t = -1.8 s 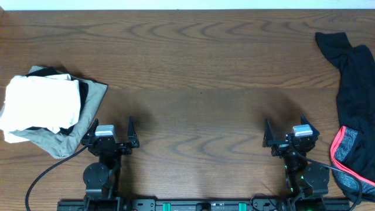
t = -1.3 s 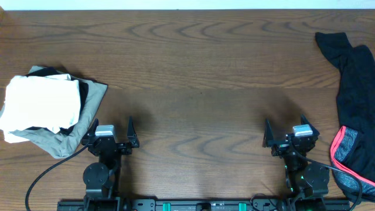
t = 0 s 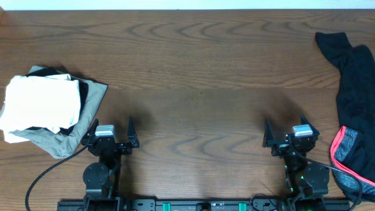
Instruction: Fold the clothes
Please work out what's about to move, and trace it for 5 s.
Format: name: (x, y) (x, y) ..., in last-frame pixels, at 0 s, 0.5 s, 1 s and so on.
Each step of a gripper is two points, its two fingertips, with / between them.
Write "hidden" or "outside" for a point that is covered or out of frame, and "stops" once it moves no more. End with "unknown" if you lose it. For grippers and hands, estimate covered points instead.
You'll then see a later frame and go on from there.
black leggings with red-trimmed waistband: (357, 114) (357, 114) (357, 114) (357, 114) (357, 114) (357, 114) (352, 110) (330, 93) (307, 76) (298, 69) (298, 69)
robot's left gripper: (97, 120)/(129, 118) (97, 120)/(129, 118) (108, 127)/(137, 126) (105, 129)/(136, 126) (108, 129)/(138, 125) (108, 129)/(138, 126) (108, 129)/(138, 126) (108, 129)/(138, 126) (108, 129)/(138, 125) (121, 117)/(149, 116) (132, 124)/(158, 122)
robot's right gripper: (267, 120)/(299, 116) (267, 119)/(300, 115) (269, 124)/(301, 120) (277, 109)/(311, 109) (332, 110)/(358, 131) (346, 127)/(364, 150) (341, 130)/(351, 143) (332, 98)/(334, 99) (231, 62)/(251, 61) (283, 77)/(305, 86) (262, 97)/(281, 103)

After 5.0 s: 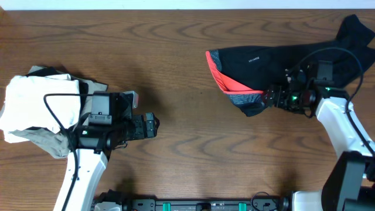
black leggings with red-trimmed waistband: (298, 69) (298, 69) (285, 79) (285, 79) (285, 79) (285, 79) (285, 79) (275, 80) (266, 81) (257, 82) (248, 82)
robot's left gripper: (132, 124)/(158, 122) (132, 126)/(159, 124) (132, 126)/(159, 124) (147, 122)/(171, 123) (189, 130)/(212, 132) (209, 143)/(231, 135) (216, 144)/(234, 129) (215, 134)/(222, 127) (208, 125)/(209, 125) (164, 118)/(164, 118) (145, 114)/(145, 114)
robot's right gripper: (262, 97)/(281, 103) (257, 98)/(260, 99) (197, 117)/(203, 111) (250, 91)/(264, 91) (292, 95)/(307, 102) (292, 95)/(308, 102) (291, 95)/(308, 103) (291, 95)/(307, 103) (290, 95)/(306, 103) (299, 98)/(317, 107) (315, 88)/(335, 102)

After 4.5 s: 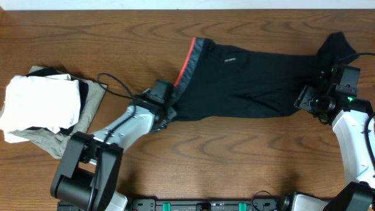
black leggings with red-trimmed waistband: (257, 82) (248, 82) (241, 82) (240, 83) (237, 88) (238, 93) stops
robot's left gripper: (164, 118)/(164, 118) (145, 114)/(145, 114) stops
robot's right gripper: (299, 98)/(317, 107) (315, 88)/(335, 102) (317, 86)/(334, 100) (324, 92)/(324, 92) (348, 112)/(348, 112) (355, 140)/(355, 140) (353, 152)/(354, 155) (345, 150)/(349, 157) (344, 154)/(347, 161) (343, 157)/(343, 157) (357, 143)/(357, 143)

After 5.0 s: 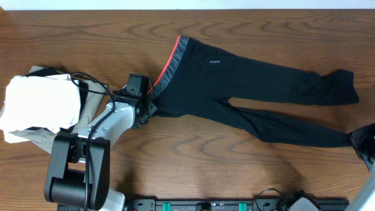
robot's right gripper: (357, 143)/(357, 143) (352, 159)/(352, 159) (360, 152)/(360, 152) (357, 128)/(357, 128) (362, 118)/(363, 124) (353, 131)/(355, 136) (349, 130)/(352, 136) (344, 124)/(349, 134) (348, 124)/(353, 135) (349, 126)/(354, 136) (343, 126)/(343, 127)

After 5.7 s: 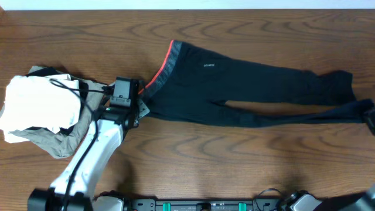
black leggings with red-trimmed waistband: (236, 90) (231, 96) (229, 101) (230, 104) (231, 108) stops
robot's left gripper: (134, 108)/(135, 108) (119, 115)/(119, 115) (128, 126)/(128, 126) (129, 131)/(130, 131) (129, 131)/(130, 131) (129, 130)/(130, 130) (128, 128)/(131, 126) (121, 133)/(138, 121) (119, 142)/(138, 130) (122, 147)/(142, 133) (127, 148)/(145, 135)
robot's right gripper: (366, 117)/(366, 117) (370, 124)/(370, 124) (362, 126)/(362, 126) (360, 128)/(360, 128) (363, 136)/(364, 138) (368, 142)/(370, 145) (344, 114)/(349, 123) (323, 96)/(334, 107) (336, 99)/(351, 114) (330, 124)/(347, 142) (331, 125)/(348, 142)

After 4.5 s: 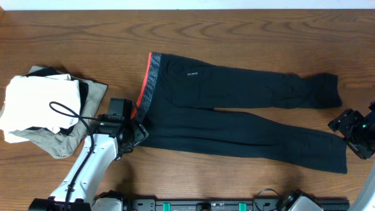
black leggings with red-trimmed waistband: (232, 110) (232, 110) (232, 110) (231, 111) (231, 113) (231, 113) (231, 113) (231, 113) (231, 113) (229, 111) (227, 104)
robot's left gripper: (122, 147)/(142, 133) (127, 148)/(145, 135) (131, 138)/(139, 131) (138, 143)/(138, 142) (138, 140)/(138, 139) (138, 139)/(138, 139) (138, 140)/(138, 139) (138, 140)/(138, 139) (138, 140)/(138, 139) (134, 136)/(135, 136) (121, 113)/(122, 113)
robot's right gripper: (330, 124)/(347, 142) (331, 125)/(348, 142) (332, 125)/(349, 143) (321, 139)/(337, 158) (320, 154)/(329, 175) (329, 161)/(334, 181) (331, 163)/(335, 178) (335, 163)/(338, 176) (338, 166)/(338, 166) (355, 141)/(355, 141) (366, 120)/(366, 120)

